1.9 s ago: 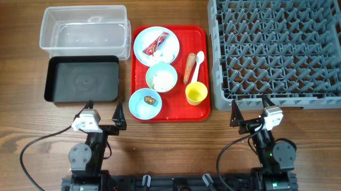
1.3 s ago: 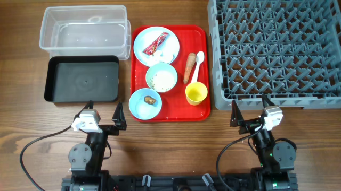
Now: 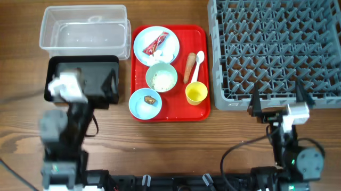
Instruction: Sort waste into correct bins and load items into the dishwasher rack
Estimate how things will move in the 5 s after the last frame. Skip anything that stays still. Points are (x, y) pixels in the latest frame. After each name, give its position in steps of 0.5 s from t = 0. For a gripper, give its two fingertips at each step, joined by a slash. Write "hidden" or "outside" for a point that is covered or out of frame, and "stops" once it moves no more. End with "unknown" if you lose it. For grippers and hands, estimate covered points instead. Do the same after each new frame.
red candy wrapper: (156, 43) (156, 43) (156, 43) (156, 32) hidden hidden (83, 38) stops
crumpled white tissue: (165, 56) (165, 56) (165, 56) (163, 53) (106, 27) hidden hidden (101, 47) hidden (101, 47) (101, 47)
crumpled white tissue: (153, 59) (153, 60) (152, 60) (150, 61) (150, 61) (150, 61) (150, 61) (150, 61) hidden (103, 33) (105, 34)
robot's left gripper: (81, 67)/(113, 69) (126, 21)/(152, 21) (148, 46)/(167, 50) (155, 49)/(155, 49) (104, 12)/(104, 12) (78, 29)/(99, 18) (151, 49)/(167, 57) (146, 56)/(159, 59) (153, 58)/(153, 58) (85, 24)/(88, 22) (99, 52)/(119, 40)
robot's right gripper: (255, 81)/(295, 76) (229, 59)/(257, 47) (219, 68)/(239, 59) (219, 69)/(239, 60) (219, 69)/(239, 60) (219, 69)/(239, 60) (218, 70)/(239, 61) (218, 70)/(238, 62) (218, 71)/(238, 63) (218, 69)/(239, 60) (217, 65)/(240, 58)

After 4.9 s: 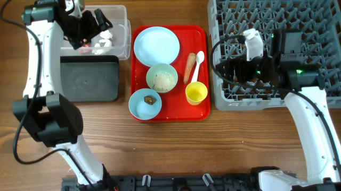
light blue bowl: (145, 104) (145, 104) (147, 104) (136, 98) (88, 72) (107, 68) (141, 97) (146, 103) stops
brown food scrap: (150, 100) (150, 100) hidden hidden (82, 83) hidden (72, 94) stops
pale green bowl: (161, 77) (161, 77) (163, 77) (164, 77) (164, 77) (164, 77) (164, 77) hidden hidden hidden (93, 64)
white rice: (163, 81) hidden hidden hidden (165, 81) (165, 81) hidden hidden hidden hidden (87, 71)
robot's left gripper: (92, 39)/(112, 27) (151, 88)/(171, 91) (163, 105)/(166, 106) (165, 94)/(165, 94) (86, 63)/(86, 63) (107, 58)/(107, 58) (161, 104)/(161, 104) (164, 85)/(178, 90) (173, 86)/(176, 88) (183, 70)/(183, 70) (101, 55)/(101, 55)

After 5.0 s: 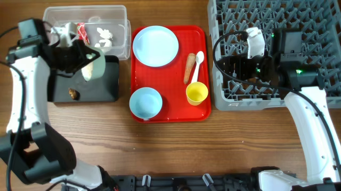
pale green bowl: (93, 64) (94, 63) (95, 62) (104, 63) (143, 73) (158, 76) stops
white rice: (87, 71) (88, 75) (89, 80) stops
yellow cup: (197, 93) (197, 93) (197, 93) (197, 93) (197, 93) (197, 93) (197, 93) (192, 79) (185, 55) (181, 44) (180, 42)
robot's left gripper: (101, 55)/(101, 55) (94, 56)/(94, 56) (86, 49)/(86, 49) (98, 50)/(98, 50) (172, 74)/(172, 75) (162, 78)/(173, 85) (182, 78)/(198, 87) (183, 89)/(192, 94) (184, 80)/(184, 80) (175, 45)/(175, 44) (175, 45)/(175, 44)
robot's right gripper: (217, 64)/(240, 58) (217, 64)/(240, 58) (217, 64)/(240, 58) (217, 65)/(240, 59) (217, 65)/(241, 59) (217, 65)/(241, 59) (217, 65)/(241, 59) (217, 65)/(241, 59) (212, 61)/(233, 54) (187, 51)/(197, 35) (181, 52)/(185, 42)

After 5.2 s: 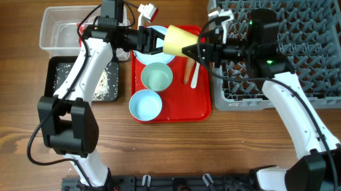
yellow cup: (180, 41) (235, 54) (238, 81) (237, 89) (235, 91) (235, 91) (235, 91) (235, 91) (235, 91) (235, 91) hidden
carrot: (189, 67) (189, 67) (189, 67) (189, 67) (189, 67) (188, 67) (187, 67) hidden (85, 78) (89, 78) (89, 77)
robot's left gripper: (176, 45)/(175, 44) (168, 48)/(174, 46) (144, 58)/(156, 56) (147, 59)/(159, 58) (176, 51)/(194, 62) (183, 60)/(195, 70) (188, 65)/(190, 67) (114, 53)/(118, 52) (86, 81)/(91, 76) (61, 69)/(84, 52) (56, 66)/(81, 49)
robot's right gripper: (184, 50)/(189, 42) (237, 54)/(249, 59) (235, 79)/(252, 82) (229, 80)/(252, 84) (233, 58)/(261, 64) (232, 57)/(260, 62) (232, 57)/(260, 62) (231, 54)/(260, 59) (230, 53)/(258, 58) (171, 56)/(194, 56) (170, 75)/(178, 75)

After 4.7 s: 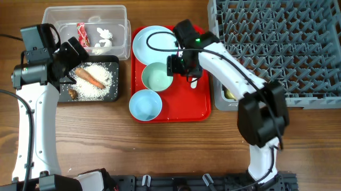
pale green bowl: (157, 76) (157, 76) hidden hidden hidden hidden hidden hidden hidden hidden (241, 0)
robot's right gripper: (169, 73)/(185, 74) (171, 77)/(176, 77) (181, 71)/(181, 71) outside outside (232, 7)/(237, 4) (228, 10)/(229, 10) outside (228, 2)/(253, 3) outside outside/(256, 4)

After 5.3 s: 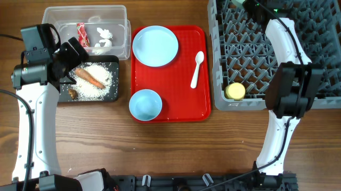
light blue bowl: (145, 105) (145, 105) (145, 105) (145, 105) (145, 105) (160, 94) (195, 66) (230, 37) (257, 39) (247, 46) (233, 59)
pale green bowl: (239, 0) (237, 1) hidden (241, 6) (233, 13) (228, 21) stops
robot's right gripper: outside/(253, 6) outside outside outside (221, 7)/outside (177, 28)/(201, 18) (154, 103)/(165, 100) (223, 42)/(223, 42) (264, 36)/(264, 36) (248, 44)/(249, 44) (211, 67)/(218, 61)

